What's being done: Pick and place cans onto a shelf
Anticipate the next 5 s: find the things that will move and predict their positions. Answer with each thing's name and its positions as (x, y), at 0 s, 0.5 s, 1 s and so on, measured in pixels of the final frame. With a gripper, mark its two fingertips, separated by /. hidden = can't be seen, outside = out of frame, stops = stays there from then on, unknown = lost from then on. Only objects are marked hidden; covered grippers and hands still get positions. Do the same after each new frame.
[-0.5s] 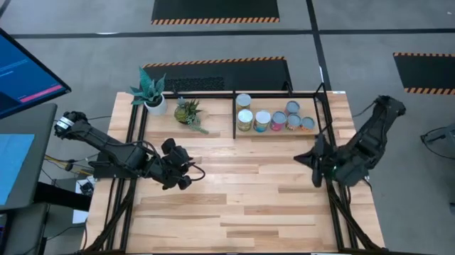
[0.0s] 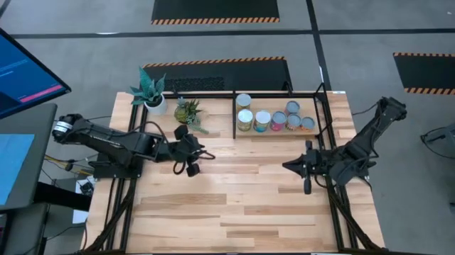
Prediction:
robot's left gripper: (205, 148)/(206, 151) (206, 147)/(206, 150) (196, 138)/(197, 141) (192, 140)/(192, 143) (183, 143)/(184, 146) (175, 144)/(175, 146) stops
robot's right gripper: (283, 166)/(283, 164) (277, 161)/(277, 159) (276, 156)/(276, 155) (274, 146)/(274, 145) (275, 145)/(275, 143) (275, 144)/(275, 142) (280, 145)/(280, 143) stops

